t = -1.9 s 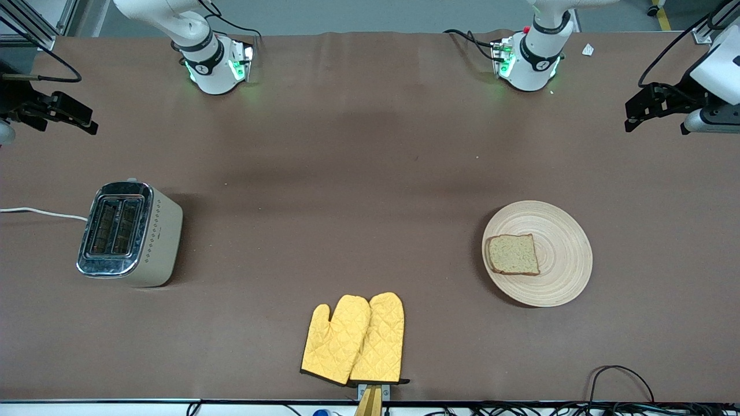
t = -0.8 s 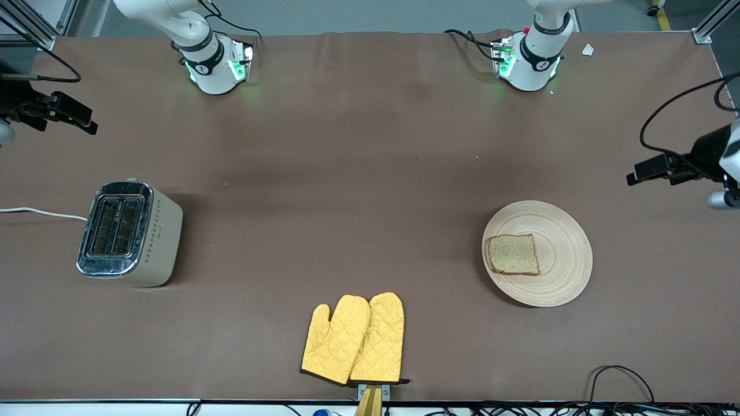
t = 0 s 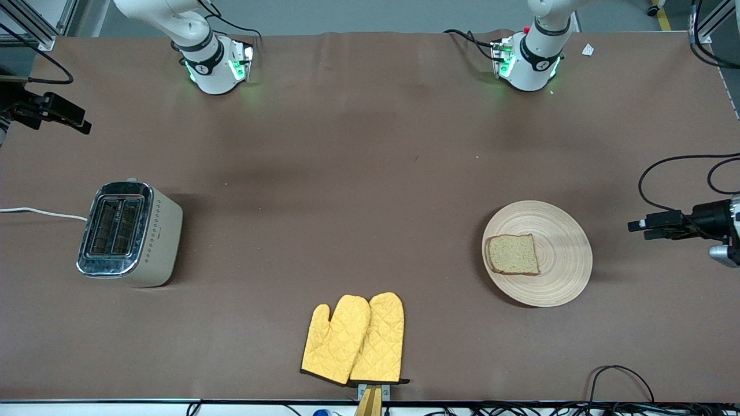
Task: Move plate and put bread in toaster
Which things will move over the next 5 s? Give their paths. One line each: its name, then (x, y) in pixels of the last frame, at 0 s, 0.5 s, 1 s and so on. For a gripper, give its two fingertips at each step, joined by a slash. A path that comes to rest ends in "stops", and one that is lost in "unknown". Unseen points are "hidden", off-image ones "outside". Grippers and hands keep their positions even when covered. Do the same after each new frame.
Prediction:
round wooden plate: (538, 253) (538, 253) (538, 253) (538, 253) (536, 253) (497, 251) (431, 257) (372, 247) (352, 234) stops
slice of bread: (513, 254) (513, 254) (513, 254) (513, 254) (512, 254) (472, 247) (405, 254) (349, 244) (330, 231) stops
robot's left gripper: (634, 225)/(650, 232) (604, 230)/(612, 236) (591, 234)/(595, 238) (587, 238)/(590, 241) (586, 242)/(587, 243) (550, 249)/(551, 250) (479, 256)/(480, 257) (416, 241)/(418, 241) (394, 226)/(396, 227) (393, 229)/(401, 232) (458, 270)/(469, 271)
robot's right gripper: (43, 126)/(89, 130) (43, 126)/(89, 130) (43, 125)/(89, 129) (44, 125)/(90, 129) (44, 125)/(90, 129) (92, 152)/(132, 153) (182, 203)/(214, 205) (218, 223)/(247, 227) (231, 234)/(258, 237) (264, 226)/(291, 228) (280, 223)/(298, 224)

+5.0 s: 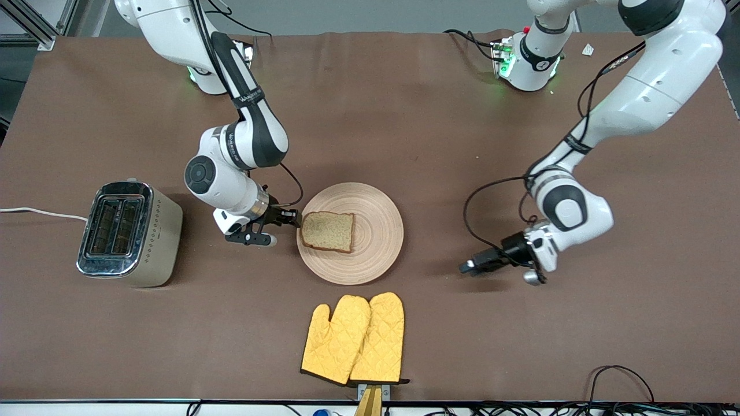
slice of bread: (328, 231) (328, 231) (328, 231) (328, 231) (332, 231) (333, 229) (286, 227) (226, 226) (162, 222) (127, 215) (125, 215)
robot's left gripper: (460, 270)/(471, 272) (534, 283)/(547, 286) (582, 271)/(601, 275) (586, 254)/(617, 258) (583, 220)/(624, 223) (618, 183)/(669, 182) (621, 154)/(674, 153) (612, 143)/(667, 142) (616, 142)/(671, 143) (621, 142)/(675, 143) (624, 140)/(678, 141)
robot's right gripper: (280, 223)/(299, 224) (295, 223)/(308, 224) (298, 224)/(307, 225) (301, 225)/(309, 226) (308, 224)/(310, 224) (309, 221)/(310, 222) (288, 216)/(289, 216) (226, 215)/(227, 215) (140, 195)/(142, 196) (93, 194)/(95, 195) (89, 197)/(90, 198)

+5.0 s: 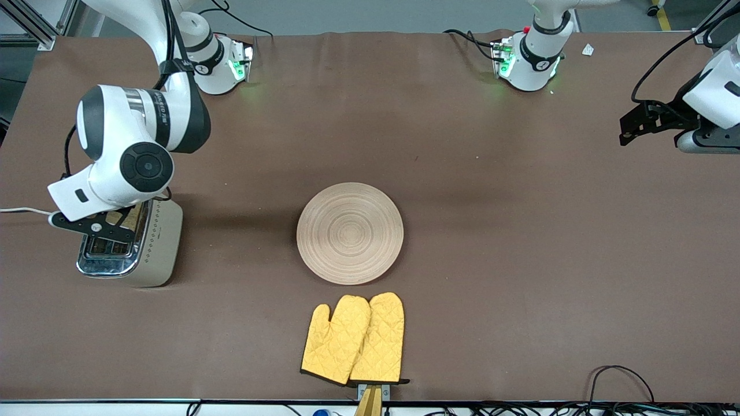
slice of bread: (125, 215) (125, 215) (121, 216) (114, 221) (108, 225) (108, 228) hidden hidden (121, 231) stops
robot's right gripper: (89, 197)/(90, 197) (87, 197)/(88, 197) (85, 202)/(87, 202) (71, 207)/(72, 207) (61, 208)/(62, 209) (58, 210)/(59, 210) (97, 217)/(98, 217) (107, 223)/(128, 230) (108, 205)/(148, 221) (53, 160)/(100, 169) (1, 139)/(51, 137)

